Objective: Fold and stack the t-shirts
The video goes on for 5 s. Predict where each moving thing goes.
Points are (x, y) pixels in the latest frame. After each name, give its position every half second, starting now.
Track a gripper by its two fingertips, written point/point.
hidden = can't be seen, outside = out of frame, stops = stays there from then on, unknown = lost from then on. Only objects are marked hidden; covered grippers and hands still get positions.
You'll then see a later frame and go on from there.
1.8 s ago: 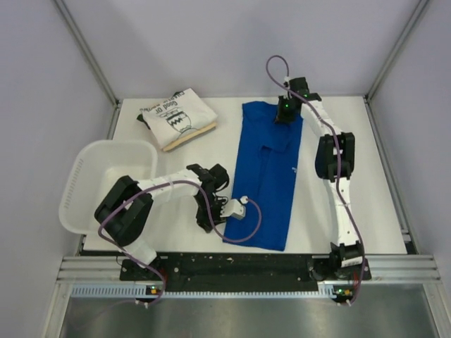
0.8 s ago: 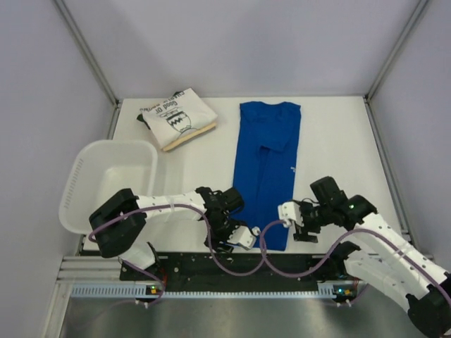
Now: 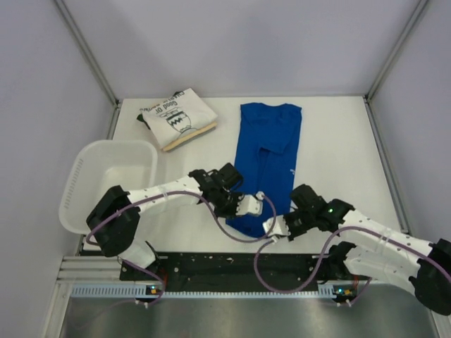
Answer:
blue printed t-shirt: (266, 170) (267, 154) (268, 150) (268, 150) (268, 150) (267, 159) (264, 184) (267, 195) (273, 187) (276, 187) (280, 187)
robot's left gripper: (232, 220)/(232, 220) (241, 162)/(241, 162) (241, 152)/(241, 152) (241, 134)/(245, 143) (243, 182)/(241, 195) (239, 189)/(239, 189) (220, 212)/(220, 212) (236, 175)/(236, 175) (247, 154)/(247, 154) (253, 160)/(253, 160) (258, 157)/(258, 157)
robot's right gripper: (281, 229)/(281, 228) (289, 166)/(289, 166) (292, 159)/(292, 158) (291, 150)/(299, 135) (286, 200)/(285, 182) (285, 193)/(285, 193) (282, 212)/(282, 212) (297, 190)/(297, 190) (303, 171)/(303, 171) (312, 186)/(312, 186) (319, 182)/(319, 182)

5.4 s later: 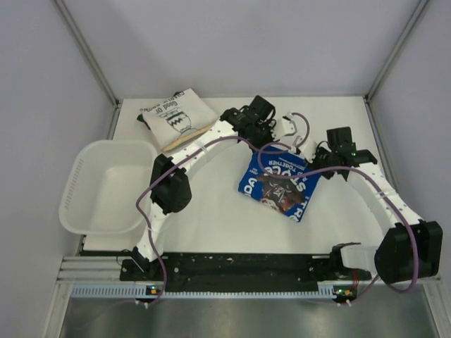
blue printed t-shirt: (281, 182) (280, 180) (279, 176) (280, 176) (282, 175) (282, 175) (281, 175) (280, 174) (280, 174) (277, 170) (257, 142)
robot's left gripper: (261, 147)/(261, 147) (263, 144)/(263, 144) (242, 128)/(249, 142) (256, 174)/(257, 176) (240, 185)/(241, 187) (262, 186)/(264, 188) (251, 168)/(259, 180) (247, 151)/(262, 157) (260, 159)/(260, 159) (258, 156)/(258, 156) (234, 136)/(234, 136)
robot's right gripper: (319, 169)/(319, 169) (318, 165)/(318, 164) (319, 154)/(331, 149) (306, 165)/(306, 166) (309, 161)/(311, 161) (300, 198)/(300, 198) (311, 171)/(326, 181) (306, 160)/(318, 169) (305, 162)/(318, 169) (302, 165)/(302, 165) (274, 124)/(274, 124)

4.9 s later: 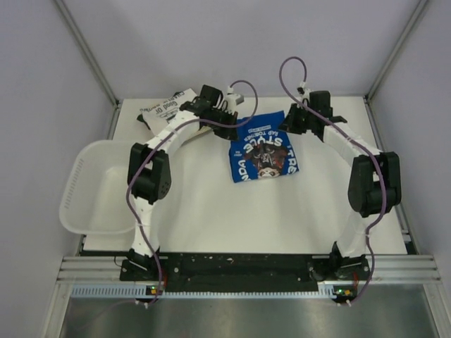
blue printed t-shirt: (262, 147) (228, 112) (190, 102) (183, 101) (182, 107) (178, 111) stops
robot's left gripper: (238, 139)/(238, 139) (203, 116)/(203, 116) (163, 107)/(163, 107) (157, 112)/(157, 112) (154, 109)/(154, 109) (148, 110)/(148, 110) (134, 114)/(147, 113) (166, 98)/(167, 99) (202, 117)/(202, 117) (189, 109)/(202, 118) (172, 172)/(189, 185)
robot's right gripper: (278, 128)/(279, 128) (237, 89)/(237, 89) (205, 79)/(206, 79) (195, 76)/(195, 76) (197, 84)/(198, 84) (199, 80)/(212, 77) (211, 89)/(232, 82) (258, 105)/(283, 100) (291, 128)/(318, 125) (297, 137)/(324, 136) (304, 164)/(330, 164)

